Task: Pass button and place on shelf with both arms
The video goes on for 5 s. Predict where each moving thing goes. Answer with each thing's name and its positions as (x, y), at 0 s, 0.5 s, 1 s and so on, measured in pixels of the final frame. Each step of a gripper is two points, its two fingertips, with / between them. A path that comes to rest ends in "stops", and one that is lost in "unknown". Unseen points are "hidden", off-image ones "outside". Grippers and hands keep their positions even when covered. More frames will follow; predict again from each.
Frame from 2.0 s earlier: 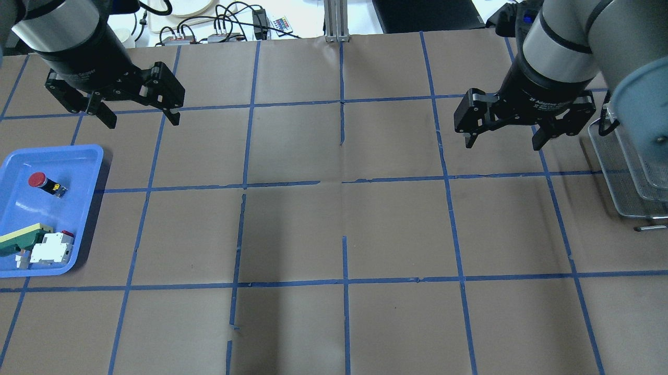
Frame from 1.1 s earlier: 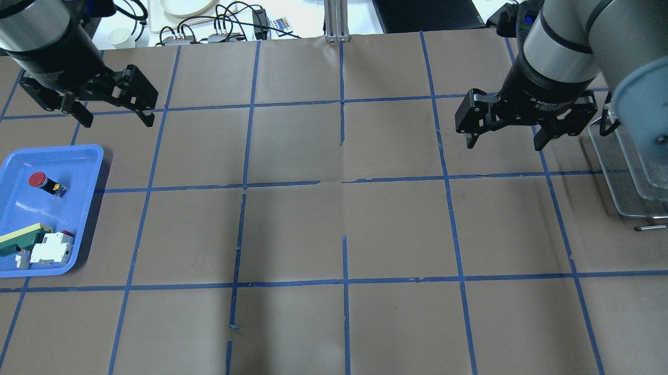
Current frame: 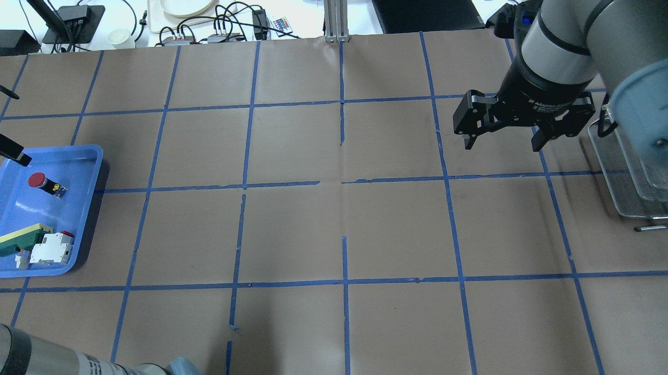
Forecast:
red push button: (47, 184) (47, 184) (47, 184) (47, 184) (41, 181) (61, 174) (162, 170) (252, 161) (294, 145) (339, 124) (353, 116)
robot's left gripper: (2, 152)/(33, 162) (23, 161)/(49, 174) (31, 168)/(56, 181) (37, 174)/(55, 184) (35, 173)/(46, 179) (51, 167)/(61, 171) (142, 165)/(149, 166) (258, 157)/(263, 152) (322, 138)/(324, 126) (339, 126)/(338, 112) (345, 121)/(344, 108)
robot's right gripper: (470, 144)/(533, 146) (470, 145)/(533, 147) (471, 144)/(534, 146) (472, 143)/(534, 145) (473, 142)/(536, 145) (485, 136)/(545, 146) (467, 117)/(513, 150) (440, 91)/(464, 143) (431, 85)/(443, 138) (428, 81)/(435, 135) (415, 86)/(419, 143)

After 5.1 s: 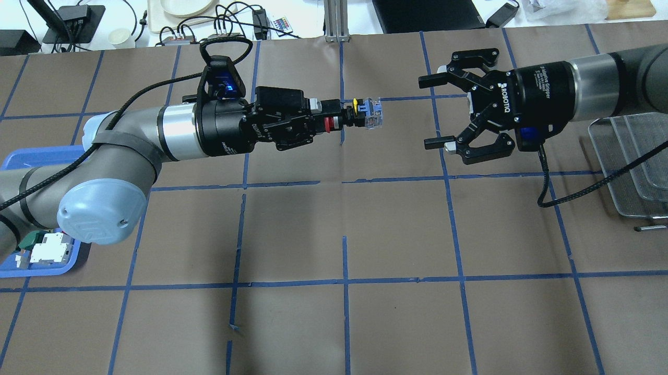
red push button: (353, 116) (355, 114) (357, 116) (356, 119) (357, 120) (357, 120) (357, 122) (357, 126) (356, 132) (396, 132) (471, 136)
robot's left gripper: (345, 121)/(344, 108) (348, 119)/(346, 106) (348, 124)/(346, 111) (348, 124)/(346, 112) (348, 125)/(346, 113) (348, 126)/(347, 113) (348, 126)/(347, 114) (349, 126)/(347, 114) (346, 129)/(343, 110) (338, 130)/(333, 100) (304, 130)/(311, 102)
robot's right gripper: (412, 87)/(416, 144) (393, 91)/(397, 146) (387, 85)/(390, 140) (376, 92)/(380, 146) (375, 98)/(379, 150) (367, 106)/(372, 156) (362, 118)/(365, 146) (364, 122)/(366, 144) (364, 122)/(367, 141) (384, 126)/(387, 145) (485, 119)/(494, 138)

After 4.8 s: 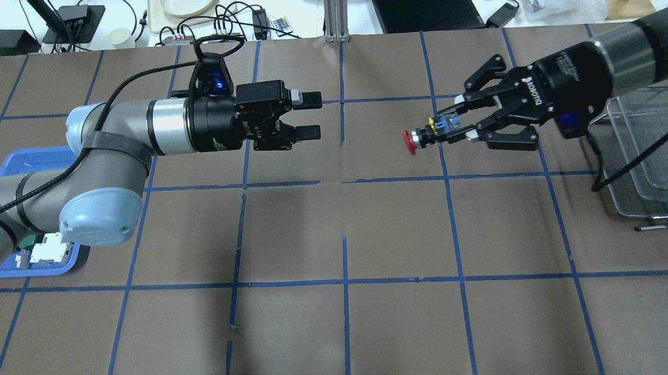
red push button: (433, 132) (519, 140) (667, 132) (667, 114) (667, 118) (666, 122) (664, 120) (664, 121) (664, 121) hidden hidden
robot's left gripper: (325, 130)/(325, 101) (274, 142)/(293, 119) (205, 154)/(241, 139) (149, 119)/(201, 113) (133, 126)/(190, 127) (125, 129)/(181, 124) (119, 116)/(176, 110) stops
robot's right gripper: (435, 120)/(441, 139) (554, 131)/(570, 148) outside outside outside outside outside (661, 98)/outside (538, 134)/(602, 140) (479, 172)/(543, 177) (475, 171)/(539, 176)

